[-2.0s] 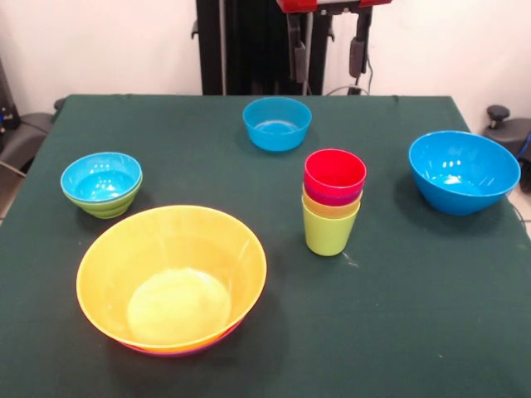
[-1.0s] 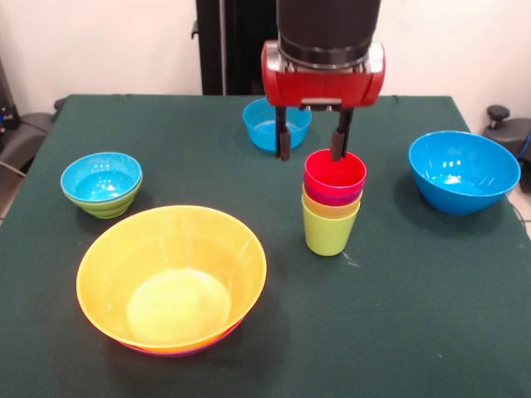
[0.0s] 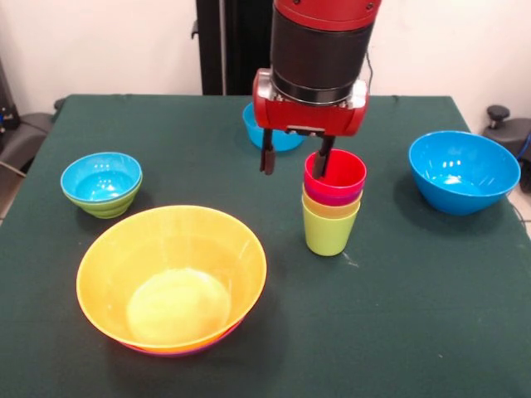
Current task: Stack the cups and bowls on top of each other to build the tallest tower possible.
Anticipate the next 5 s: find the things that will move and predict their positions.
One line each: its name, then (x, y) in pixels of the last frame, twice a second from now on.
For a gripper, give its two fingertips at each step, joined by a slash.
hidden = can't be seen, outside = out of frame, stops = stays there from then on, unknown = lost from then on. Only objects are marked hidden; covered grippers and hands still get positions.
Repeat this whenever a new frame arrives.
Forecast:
large orange bowl: (172, 279) (172, 279) (172, 279) (172, 279) (172, 279) (172, 279) (172, 279) (172, 278) (173, 276) (172, 277) (161, 278)
gripper: (317, 180)/(280, 176) (296, 179)/(260, 175) (285, 183)/(250, 178) (282, 189)/(248, 183) (282, 212)/(248, 207) (285, 236)/(252, 231) (287, 247)/(253, 243) (291, 266)/(258, 262) (292, 275)/(259, 271) (283, 277)/(250, 272) (261, 278)/(226, 270)

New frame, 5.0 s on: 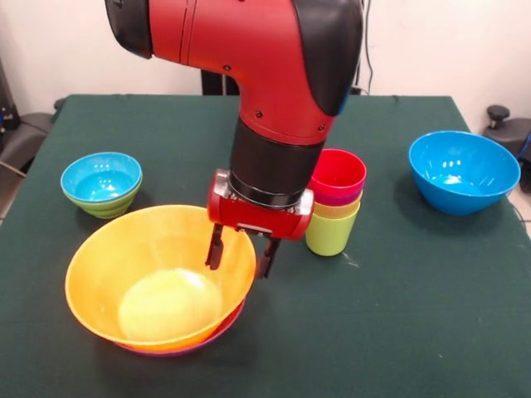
large orange bowl: (161, 278) (146, 278) (148, 278) (148, 277) (148, 277) (147, 276) (155, 260) (156, 204) (137, 166) (157, 132) (230, 101)
shallow purple bowl: (168, 294) (156, 296) stops
gripper: (261, 278)/(226, 270) (241, 279)/(206, 270) (252, 286)/(218, 277) (254, 289)/(233, 284) (235, 283)/(235, 283) (232, 280)/(232, 280) (238, 271)/(238, 271) (240, 219)/(240, 219) (227, 173)/(227, 173) (244, 139)/(244, 139) (320, 109)/(320, 109)

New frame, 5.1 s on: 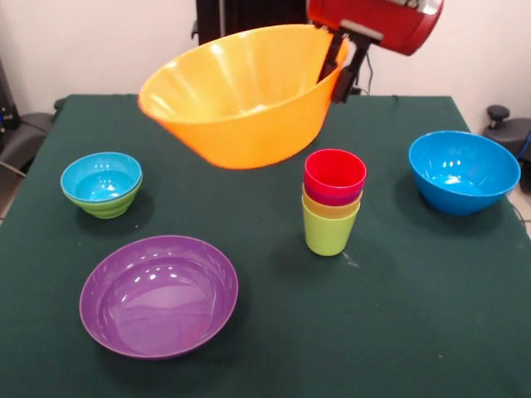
large orange bowl: (247, 95) (263, 70) (268, 66) (287, 67) (304, 67) (305, 89) (300, 114) (313, 118) (337, 111) (356, 100) (352, 104)
gripper: (329, 104)/(329, 104) (347, 78)/(347, 78) (345, 74)/(345, 74) (365, 75)/(365, 75) (388, 74)/(388, 74) (380, 101)/(380, 101) (370, 133)/(370, 133) (379, 142)/(379, 142) (407, 133)/(407, 133) (425, 123)/(425, 123) (419, 125)/(419, 125)

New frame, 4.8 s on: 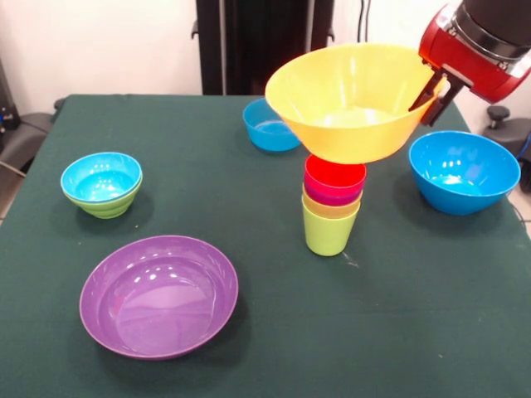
large orange bowl: (354, 100) (348, 110) (342, 118) (329, 118) (320, 118) stops
gripper: (422, 123)/(422, 123) (412, 134)/(412, 134) (399, 149)/(399, 149) (386, 149)/(386, 149) (379, 149)/(379, 149) (379, 149)/(379, 149) (379, 149)/(379, 149) (379, 149)/(379, 149) (380, 151)/(375, 146) (387, 156)/(360, 133) (382, 154)/(355, 131)

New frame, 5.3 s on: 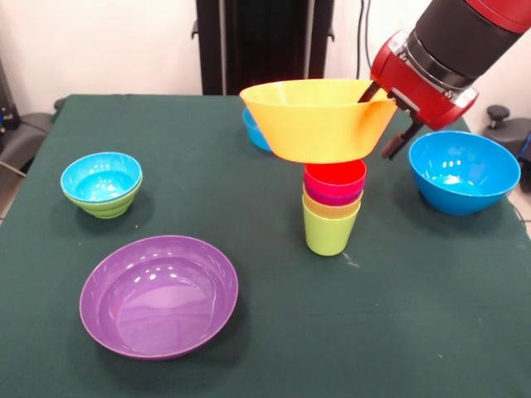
large orange bowl: (319, 119) (321, 118) (322, 117) (314, 120) (314, 121) (319, 120) (330, 122) (351, 125) (360, 127) (360, 127) (353, 127)
gripper: (382, 155)/(355, 132) (384, 159)/(357, 136) (375, 153)/(366, 145) (372, 151)/(372, 151) (373, 153)/(373, 153) (375, 153)/(375, 153) (380, 154)/(380, 154) (405, 156)/(405, 156) (422, 156)/(422, 156) stops

